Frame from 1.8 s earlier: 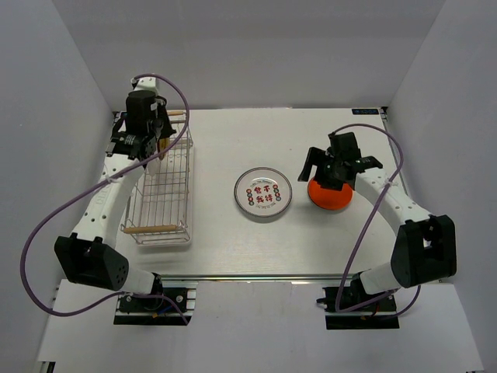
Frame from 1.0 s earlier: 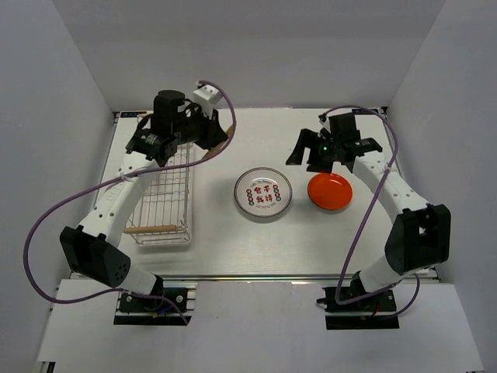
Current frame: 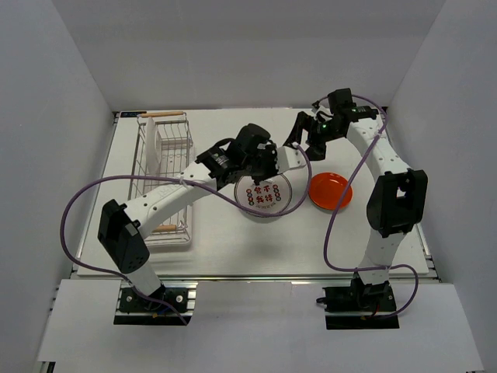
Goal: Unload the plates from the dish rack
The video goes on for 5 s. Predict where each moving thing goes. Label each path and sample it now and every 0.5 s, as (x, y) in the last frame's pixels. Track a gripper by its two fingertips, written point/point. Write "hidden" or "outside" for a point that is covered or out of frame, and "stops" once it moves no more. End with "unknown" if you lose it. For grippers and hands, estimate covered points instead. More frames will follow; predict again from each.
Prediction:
yellow patterned plate: hidden (283, 158) (286, 156) (317, 170) (333, 182) (332, 189) stops
white plate with green and red rim: (153, 147) (153, 147) (153, 147) (153, 147) hidden hidden hidden (153, 147) (153, 147) (153, 147) (150, 124)
robot's left gripper: (276, 170)/(276, 171) (283, 170)/(283, 171) (283, 159)/(291, 186) (233, 146)/(259, 155) (187, 151)/(213, 146) (159, 145)/(185, 137) (141, 140)/(166, 130) (137, 140)/(154, 134) (146, 135)/(151, 133) (152, 134)/(153, 133) (144, 109)/(145, 108)
robot's right gripper: (282, 149)/(298, 160) (281, 159)/(286, 164) (287, 158)/(288, 159) (330, 173)/(331, 174) (346, 187)/(348, 188) (339, 181)/(356, 195) (342, 184)/(360, 197) (354, 182)/(373, 197) (356, 181)/(375, 196) (357, 180)/(377, 195) (352, 179)/(372, 193)

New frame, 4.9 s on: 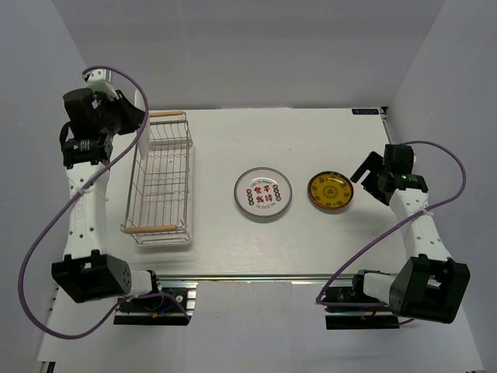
white plate with green and red rim: (142, 124) (190, 122) (217, 120) hidden (281, 165) (283, 166) (288, 167) (283, 177) (272, 189) (266, 191) (263, 191)
robot's left gripper: (143, 113)/(144, 113) (175, 94)/(176, 94) (253, 135)/(254, 136) (282, 152)/(283, 153) (301, 175)/(302, 176) (305, 180)/(306, 181) (294, 164)/(312, 187) (207, 150)/(234, 151) (186, 171)/(211, 163) (183, 171)/(207, 163) (182, 172)/(207, 164)
robot's right gripper: (354, 180)/(375, 195) (333, 168)/(352, 180) (326, 151)/(340, 164) (320, 145)/(332, 159) (310, 145)/(320, 158) (304, 165)/(304, 165) (306, 166)/(306, 167) (301, 176)/(301, 177) (289, 185)/(290, 185) (278, 181)/(294, 187) (273, 182)/(292, 187)

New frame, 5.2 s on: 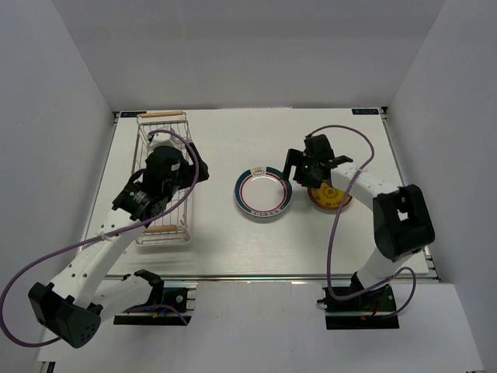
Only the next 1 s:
robot's left gripper: (180, 173)/(205, 166) (171, 163)/(198, 156) (173, 165)/(200, 160)
robot's right gripper: (281, 179)/(301, 184) (339, 162)/(364, 173) (343, 182)/(369, 192)

